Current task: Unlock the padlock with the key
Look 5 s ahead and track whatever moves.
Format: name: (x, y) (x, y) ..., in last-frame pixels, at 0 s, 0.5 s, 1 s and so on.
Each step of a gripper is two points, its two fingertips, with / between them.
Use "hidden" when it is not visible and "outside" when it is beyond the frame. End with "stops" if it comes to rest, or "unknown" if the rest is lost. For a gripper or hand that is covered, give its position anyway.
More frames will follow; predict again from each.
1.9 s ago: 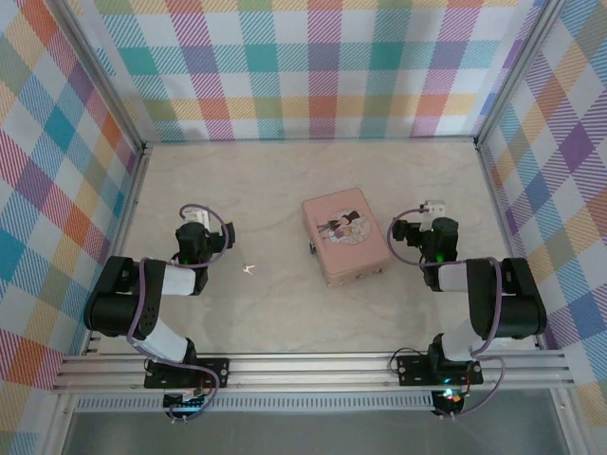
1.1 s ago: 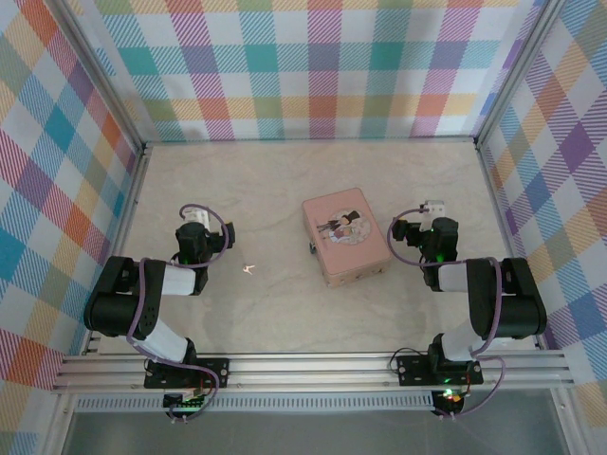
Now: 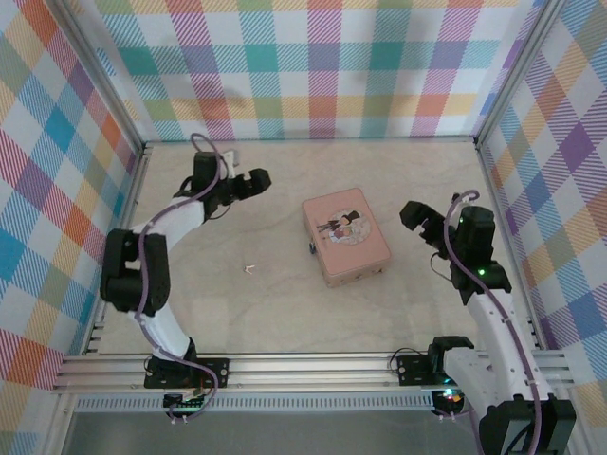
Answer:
pink tin box: (346, 237) (346, 237) (344, 240) (336, 249) (325, 246) (320, 235) (322, 226) (322, 220) stops
small blue padlock: (312, 248) (312, 248) (312, 253) (313, 271) (314, 276) (319, 267) (321, 256) (322, 249) stops
robot's left gripper: (246, 188)/(269, 179) (310, 185)/(329, 182) (317, 204)/(335, 202) (304, 219)/(323, 217) (281, 235)/(302, 233) (277, 236)/(297, 232) (281, 219)/(303, 215) (277, 218)/(303, 212) (260, 220)/(288, 213) (239, 240)/(263, 232) (231, 260)/(251, 254)
robot's right gripper: (406, 207)/(430, 222) (388, 255)/(407, 274) (375, 263)/(393, 283) (367, 253)/(382, 269) (356, 232)/(371, 245) (348, 211)/(362, 219) (349, 199)/(364, 206) (346, 198)/(365, 206) (344, 197)/(363, 205) (353, 195)/(374, 202) (326, 241)/(343, 238)

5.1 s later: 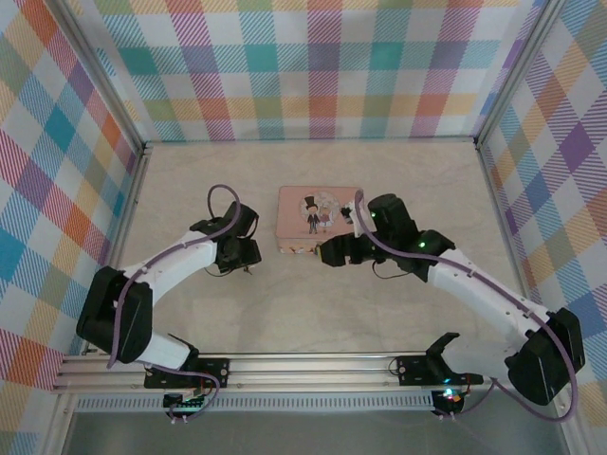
robot's left gripper: (232, 263)/(251, 257) (237, 271)/(249, 268) (237, 269)/(249, 266) (236, 263)/(249, 259) (240, 264)/(246, 262) (243, 262)/(243, 262) (264, 223)/(264, 223) (305, 209)/(305, 209) (321, 213)/(321, 213) stops
robot's right gripper: (320, 251)/(337, 246) (313, 261)/(330, 254) (313, 262)/(330, 256) (312, 261)/(329, 255) (313, 262)/(330, 257) (314, 262)/(331, 257) (315, 258)/(329, 254) (311, 237)/(321, 230) (313, 233)/(323, 224) (318, 227)/(326, 220) (317, 223)/(325, 217)

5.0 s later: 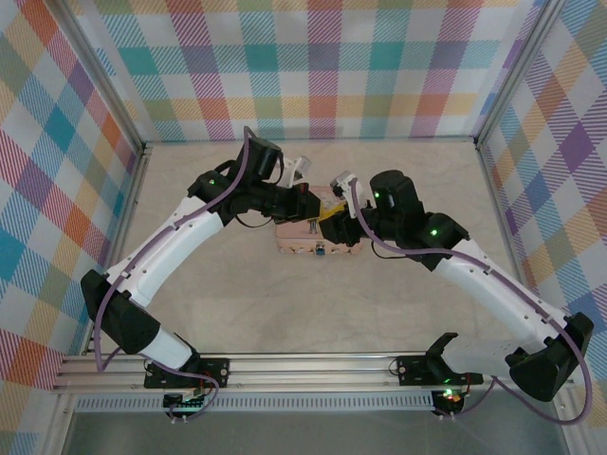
small silver keys: hidden hidden hidden hidden hidden hidden (308, 289) (315, 298) (326, 312) (336, 326) (339, 329)
robot's left gripper: (323, 214)/(323, 214) (322, 216)/(323, 216) (323, 215)/(323, 215) (323, 215)/(323, 215) (323, 215)/(323, 215) (324, 216)/(324, 216) (326, 216)/(326, 216) (328, 210)/(329, 210) (285, 248)/(301, 246) (261, 277)/(279, 275) (261, 280)/(279, 277)
robot's right gripper: (317, 223)/(325, 217) (321, 222)/(323, 220) (320, 223)/(324, 219) (318, 224)/(324, 219) (321, 221)/(322, 220) (318, 225)/(326, 218) (313, 229)/(323, 219) (313, 233)/(322, 223) (333, 263)/(345, 259) (336, 318)/(351, 317) (331, 325)/(344, 326)

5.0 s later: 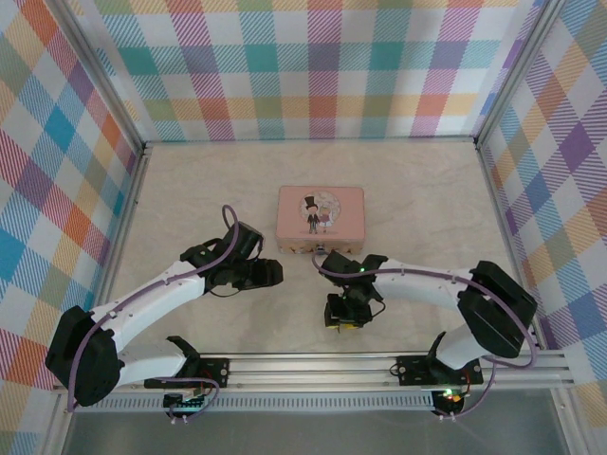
small silver keys: (339, 329) (339, 329) hidden hidden hidden (329, 222) (326, 218) (328, 215) stops
robot's left gripper: (261, 280)/(279, 277) (260, 283)/(277, 280) (261, 284)/(277, 281) (265, 276)/(281, 273) (292, 228)/(309, 226) (314, 205)/(322, 210) (324, 207)/(327, 212) (329, 213)/(330, 218) (331, 213)/(333, 219) stops
robot's right gripper: (331, 325)/(344, 326) (334, 328)/(340, 328) (334, 322)/(335, 322) (339, 289)/(340, 289) (342, 233)/(342, 233) (333, 220)/(334, 220) (330, 216)/(331, 216) (332, 211)/(332, 211) stops

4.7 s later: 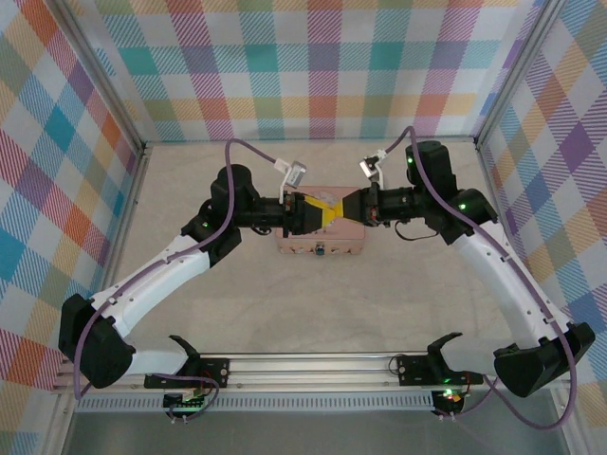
small silver keys: (332, 214) (332, 216) (333, 217) (333, 218) (333, 218) (334, 219) (335, 220) (339, 219) (346, 215) (344, 207) (342, 203)
robot's left gripper: (333, 212)/(335, 216) (333, 214)/(334, 215) (331, 218)/(331, 218) (331, 222)/(331, 222) (332, 223)/(333, 223) (333, 223)/(334, 224) (331, 218)/(333, 223) (320, 212)/(323, 220) (316, 203)/(323, 207) (330, 197)/(334, 196) (335, 198)/(337, 198)
robot's right gripper: (335, 211)/(335, 211) (338, 212)/(338, 212) (337, 215)/(338, 216) (336, 213)/(340, 215) (333, 212)/(335, 214) (334, 213)/(334, 213) (335, 213)/(335, 214) (338, 214)/(338, 213) (350, 206)/(350, 206) (351, 196)/(351, 196) (348, 194)/(348, 194)

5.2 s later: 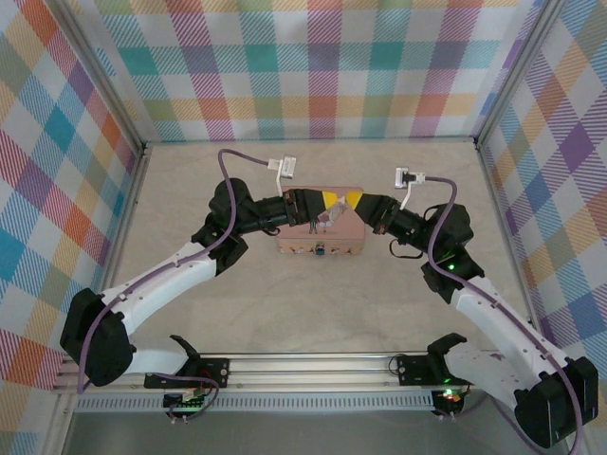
small silver keys: (342, 203) (342, 203) (337, 213) (335, 239) (337, 238) (337, 236) (337, 233) (337, 234) (346, 227) hidden hidden
robot's left gripper: (336, 198)/(337, 198) (337, 200)/(337, 200) (332, 210)/(332, 210) (330, 233)/(330, 233) (332, 231)/(332, 231) (333, 228)/(334, 228) (333, 226)/(333, 227) (330, 224)/(335, 227) (294, 217)/(316, 218) (258, 227)/(289, 221) (264, 222)/(292, 213)
robot's right gripper: (348, 195)/(348, 195) (349, 194)/(349, 194) (350, 208)/(362, 209) (346, 220)/(351, 219) (342, 226)/(344, 225) (339, 232)/(341, 231) (339, 232)/(340, 232) (339, 233)/(339, 233) (353, 224)/(353, 224) (379, 217)/(380, 217) (381, 224)/(382, 224)

